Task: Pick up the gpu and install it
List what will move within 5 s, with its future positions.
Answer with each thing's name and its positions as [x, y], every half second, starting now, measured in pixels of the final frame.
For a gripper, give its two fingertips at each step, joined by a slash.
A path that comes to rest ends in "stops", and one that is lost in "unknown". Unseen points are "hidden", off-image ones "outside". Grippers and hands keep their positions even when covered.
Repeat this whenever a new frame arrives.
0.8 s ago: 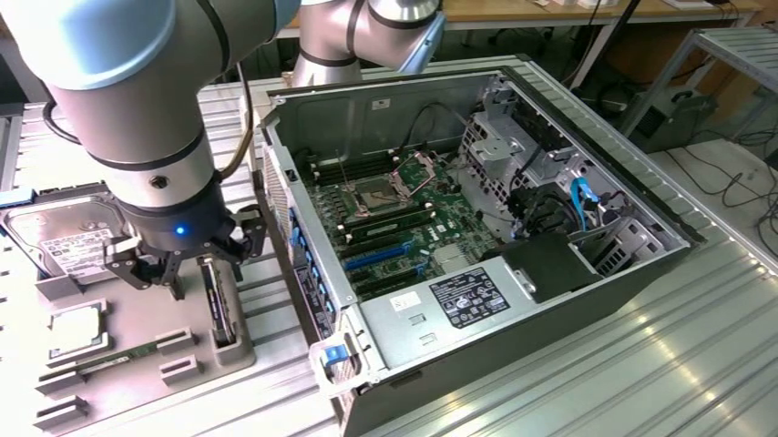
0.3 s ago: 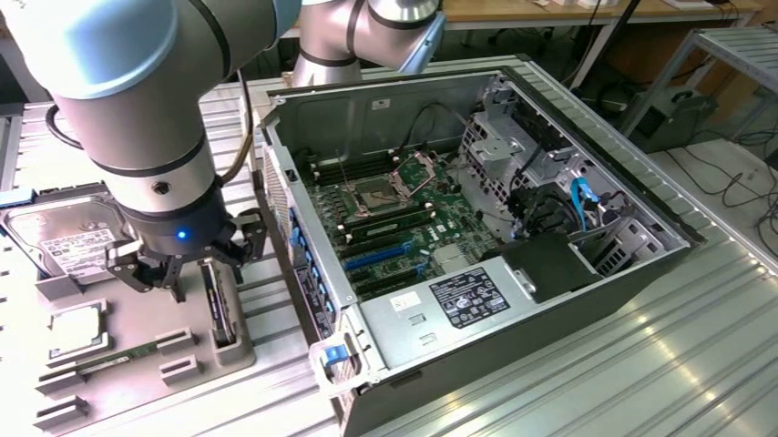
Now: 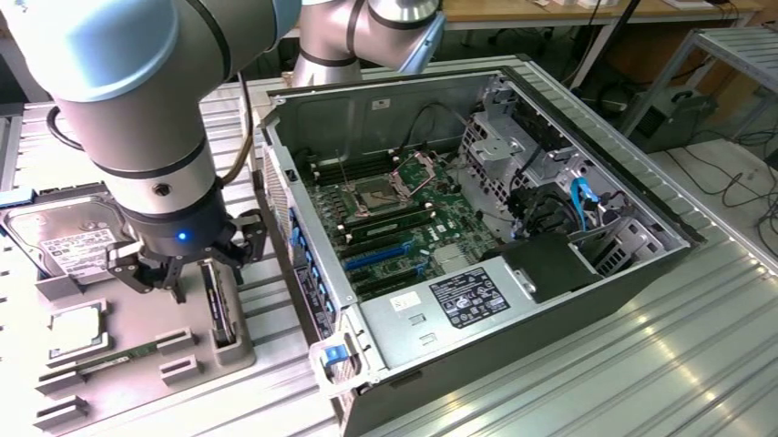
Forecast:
gripper: [237, 280]/[185, 296] [237, 281]/[186, 297] [237, 283]/[187, 299] [238, 284]/[187, 299] [238, 284]/[187, 300] [237, 285]/[187, 300] [237, 286]/[186, 301] [237, 286]/[186, 301] [237, 286]/[186, 301] [238, 288]/[188, 304] [240, 297]/[189, 313]

